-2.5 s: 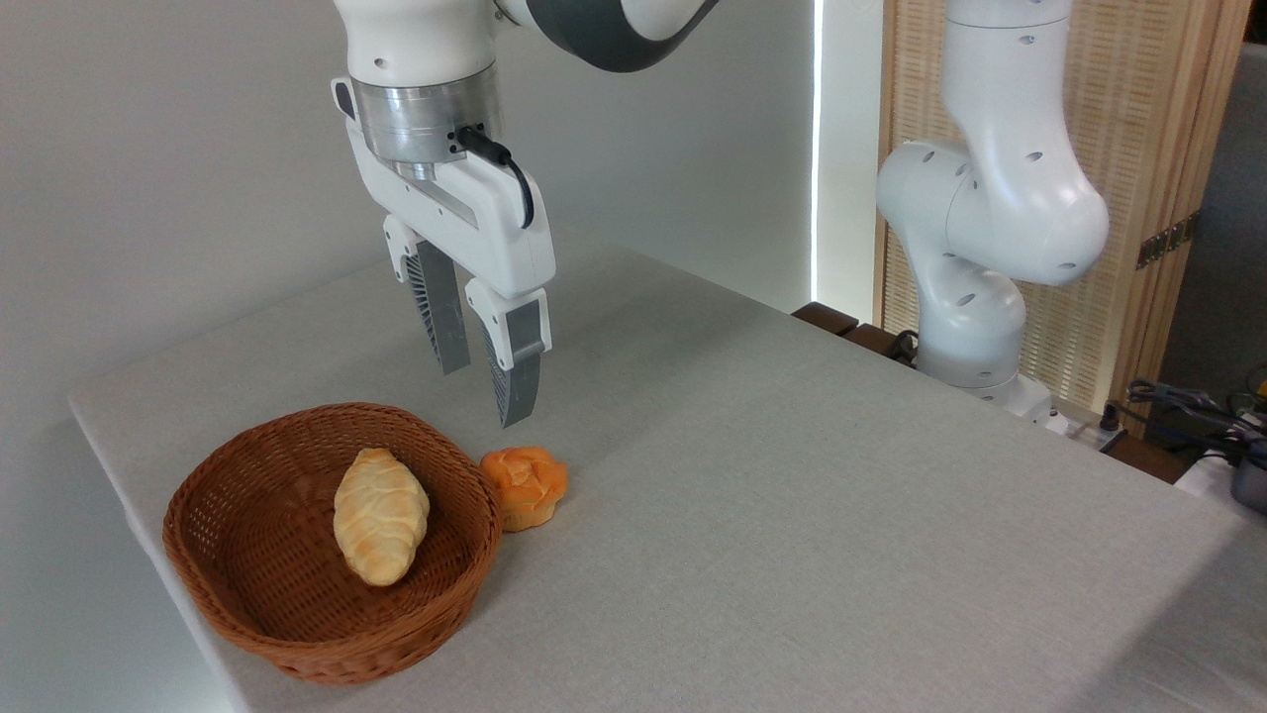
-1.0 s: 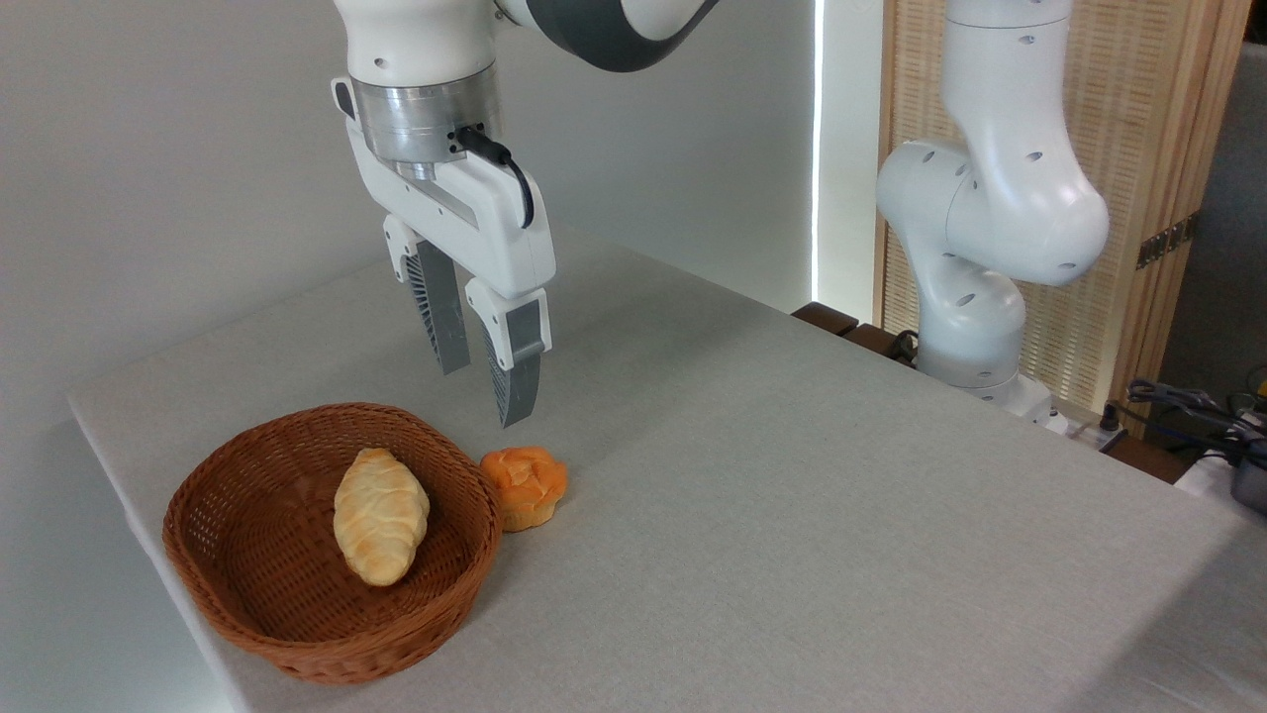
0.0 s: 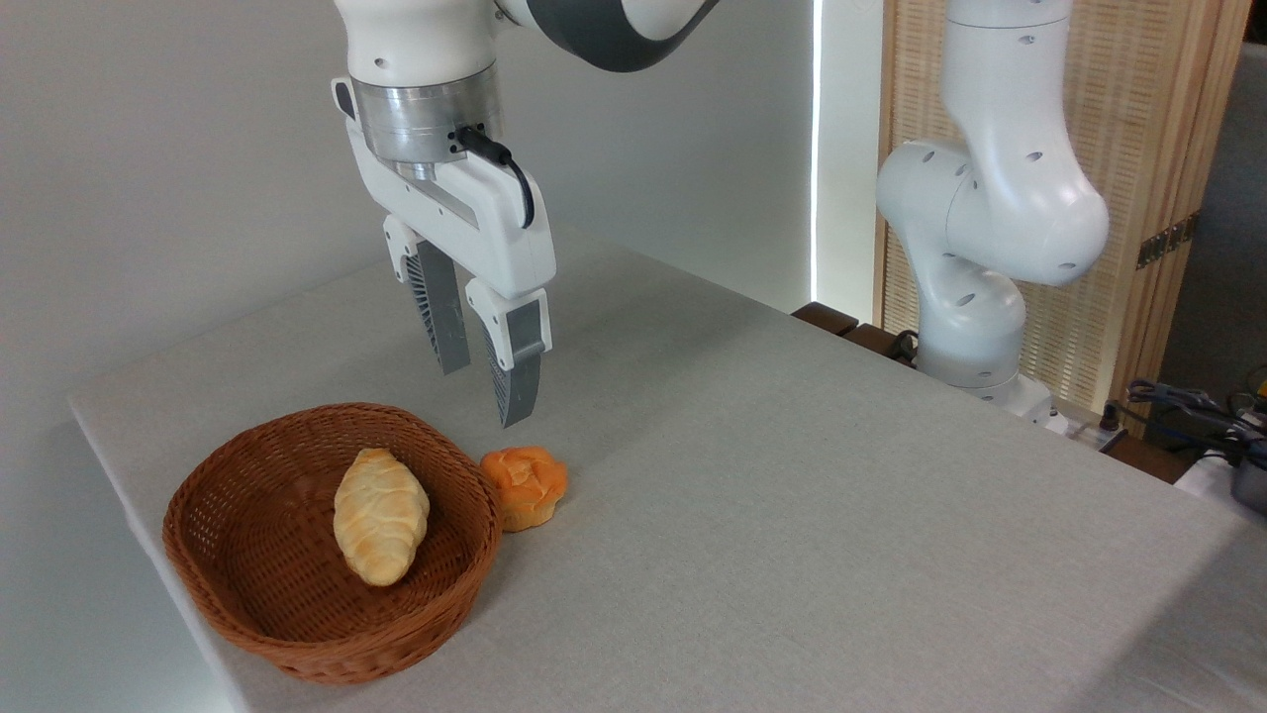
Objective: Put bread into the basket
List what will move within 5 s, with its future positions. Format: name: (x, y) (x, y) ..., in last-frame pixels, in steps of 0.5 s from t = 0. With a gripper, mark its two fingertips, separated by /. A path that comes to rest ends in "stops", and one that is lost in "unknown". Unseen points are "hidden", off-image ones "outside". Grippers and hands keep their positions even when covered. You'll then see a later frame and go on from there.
round orange bread roll: (523, 487) (523, 487) (523, 487) (523, 487) (523, 487) (523, 487) (521, 487) (523, 487) (542, 452) (434, 384) (364, 475)
robot gripper: (453, 370)/(513, 422) (453, 370)/(513, 422) (453, 368)/(513, 422) (457, 375)/(514, 427) (470, 385)/(524, 436) (494, 427)/(543, 477) (503, 465)/(546, 511) (507, 471)/(536, 501) (529, 430)/(556, 459) (422, 362)/(451, 394) (352, 450)/(384, 489)

